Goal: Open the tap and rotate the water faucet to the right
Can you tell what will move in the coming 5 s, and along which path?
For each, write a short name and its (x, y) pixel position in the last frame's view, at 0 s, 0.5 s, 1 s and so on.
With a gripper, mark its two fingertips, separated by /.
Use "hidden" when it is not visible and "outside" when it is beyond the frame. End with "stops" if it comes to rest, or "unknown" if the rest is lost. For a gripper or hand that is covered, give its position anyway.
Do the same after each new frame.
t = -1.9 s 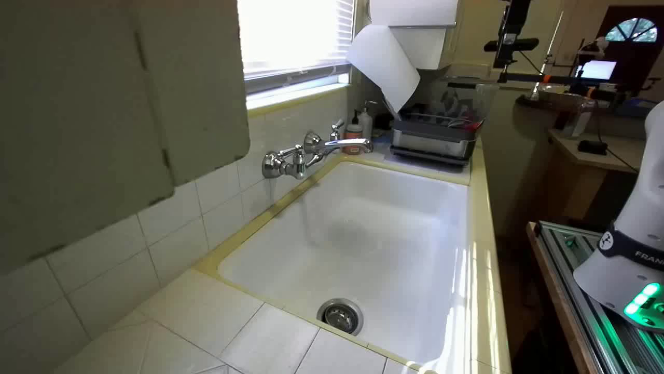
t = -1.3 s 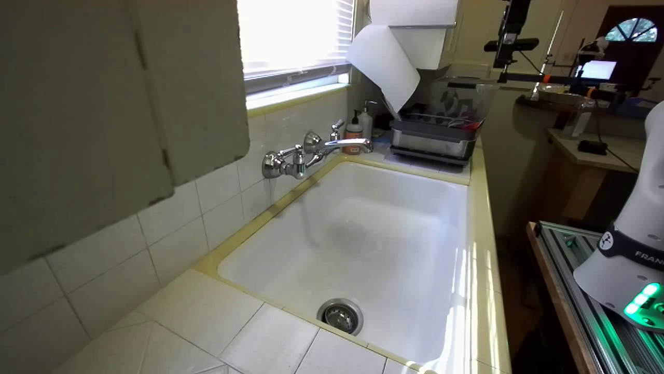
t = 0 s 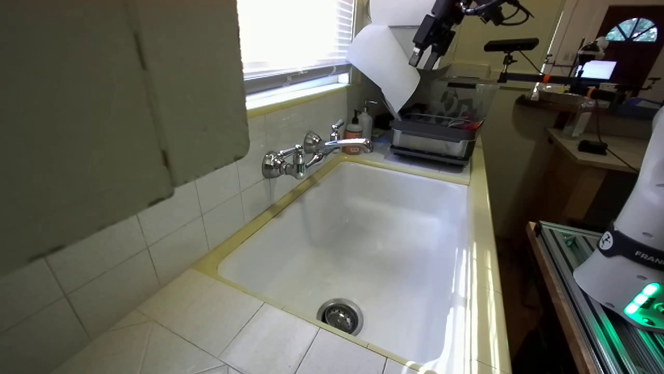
gripper: (427, 70)/(413, 67) (422, 72)/(407, 69) (413, 78)/(395, 76) (387, 96)/(369, 96) (366, 108)/(349, 108) (353, 115)/(336, 115) (349, 120)/(334, 122) (350, 122)/(336, 124) (357, 115)/(342, 120) (372, 120)/(358, 126) (351, 112)/(335, 114)

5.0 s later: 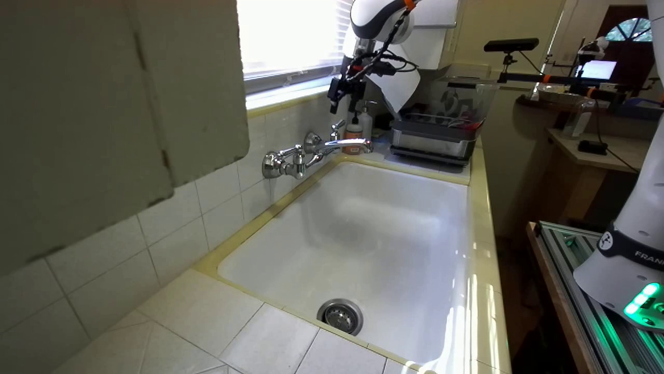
gripper: (351, 112)/(335, 114) (350, 118)/(333, 120) (352, 122)/(337, 124) (356, 122)/(339, 124) (363, 124)/(345, 126) (364, 124)/(346, 126) (366, 125)/(347, 127) (368, 117)/(349, 121) (364, 101)/(345, 103) stops

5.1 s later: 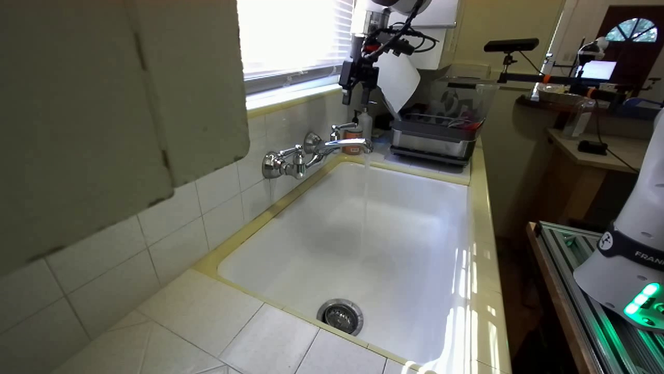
gripper: (364, 104)/(348, 105) (360, 120)/(348, 124) (367, 135)/(359, 141) (368, 142)/(362, 150) (368, 141)/(363, 150) (370, 140)/(365, 148) (374, 135)/(368, 144) (372, 133)/(368, 142) (372, 132)/(368, 140) (374, 128)/(371, 137) (384, 112)/(380, 120)

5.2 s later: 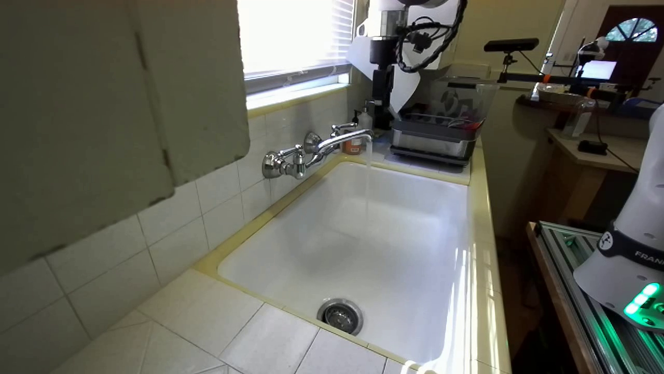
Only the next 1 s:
gripper: (385, 107)/(380, 115) (390, 96)/(383, 104) (392, 88)/(385, 95)

